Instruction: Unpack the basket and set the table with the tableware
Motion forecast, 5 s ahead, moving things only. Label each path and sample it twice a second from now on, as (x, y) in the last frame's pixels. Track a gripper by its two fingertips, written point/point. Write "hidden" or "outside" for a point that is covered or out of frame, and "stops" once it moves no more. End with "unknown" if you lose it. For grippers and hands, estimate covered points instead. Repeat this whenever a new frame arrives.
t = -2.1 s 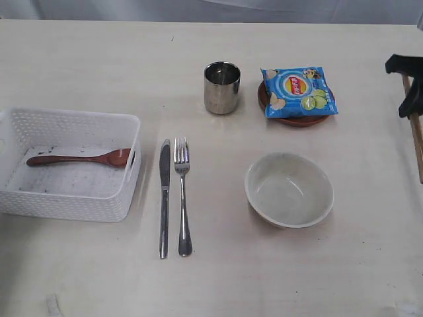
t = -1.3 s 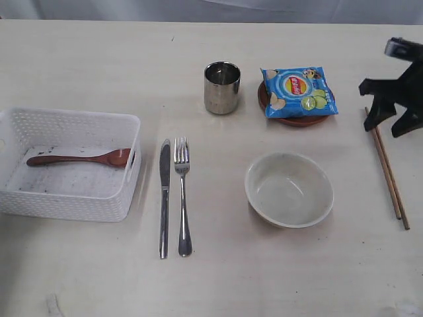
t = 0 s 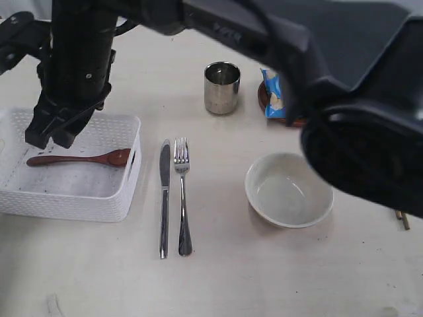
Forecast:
dark red wooden spoon: (82, 159) (82, 159) (81, 154) (85, 153) (129, 112) (174, 72) (223, 83) (261, 145) (268, 165) (268, 174) (268, 176)
robot's left gripper: outside outside outside outside outside outside outside outside outside outside (32, 120)/(54, 125)
robot's right gripper: (58, 144)/(77, 118) (75, 182)/(87, 156) (76, 168)/(86, 143) (79, 154)/(81, 150) (63, 126)/(66, 121) (104, 39)/(108, 36) (244, 84)/(248, 80) (255, 150)/(259, 146) (260, 160)/(263, 156) (253, 170)/(272, 151) (252, 127)/(280, 118)

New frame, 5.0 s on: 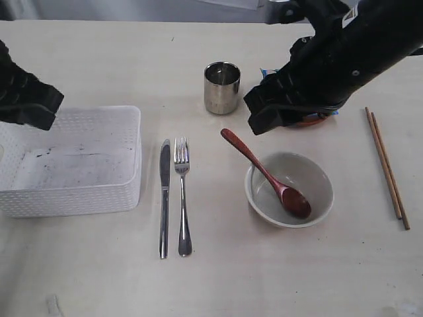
white plastic basket: (67, 160) (67, 160) (72, 134) (78, 107) (86, 86) (100, 87) (106, 88) stops
wooden chopstick: (383, 163) (383, 163) (383, 163) (383, 163) (383, 163) (383, 163) (383, 163) (383, 163) (383, 163) (385, 163) (392, 162)
robot's left gripper: (32, 120)/(54, 125) outside/(20, 137) outside/(7, 161) outside/(1, 158) (35, 81)/(36, 81) (50, 91)/(65, 87) (22, 44)/(63, 35) outside outside outside outside
robot's right gripper: (252, 127)/(280, 118) (254, 133)/(282, 123) (254, 133)/(282, 123) (254, 134)/(281, 123) (254, 134)/(281, 123) (254, 135)/(282, 125) (286, 115)/(317, 105) (410, 58)/outside (384, 145)/(410, 155) (378, 153)/(405, 157) (386, 161)/(396, 162)

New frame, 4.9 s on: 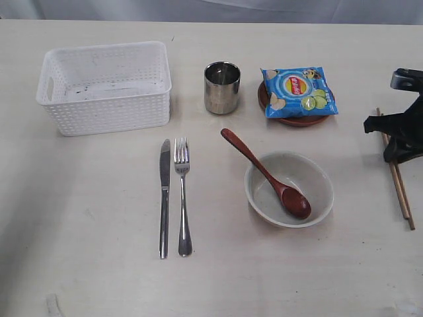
wooden chopstick: (393, 164) (389, 155) (348, 162) (338, 177) (338, 177) (336, 176) (328, 173) stops
wooden chopstick: (397, 172) (393, 164) (352, 171) (342, 185) (348, 186) (349, 186) (356, 185) (358, 184) (362, 182) (359, 164) (297, 183)
robot's right gripper: (386, 160)/(396, 162) (383, 151)/(392, 153) (338, 154)/(346, 155) (334, 167)/(339, 168) (330, 161)/(346, 164) (339, 159)/(351, 161) (336, 159)/(349, 160) (348, 168)/(373, 168) (354, 171)/(362, 171) (368, 158)/(371, 158) (278, 158)/(281, 158)

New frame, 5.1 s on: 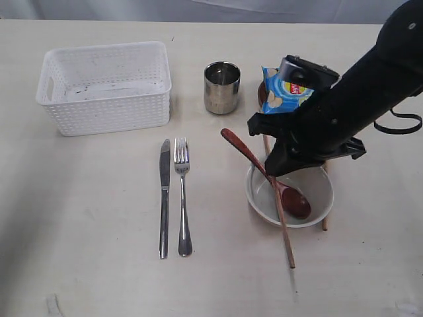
wooden chopstick: (326, 173) (326, 173) (326, 173) (326, 173) (326, 173) (326, 173) (341, 190) (329, 185) (289, 185) (278, 187) (277, 189)
robot's right gripper: (270, 169)/(273, 169) (271, 176)/(275, 176) (263, 172)/(287, 175) (322, 129)/(350, 129) (331, 152)/(356, 157) (316, 162)/(337, 167) (331, 172)/(334, 173) (335, 161)/(339, 161) (274, 166)/(277, 166) (273, 169)/(277, 169) (261, 170)/(291, 173)

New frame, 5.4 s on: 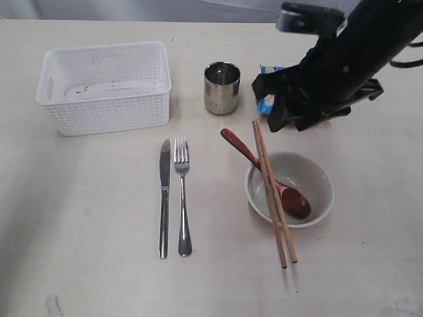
robot's right gripper: (272, 126)/(299, 126) (360, 8)/(360, 8) outside outside stops

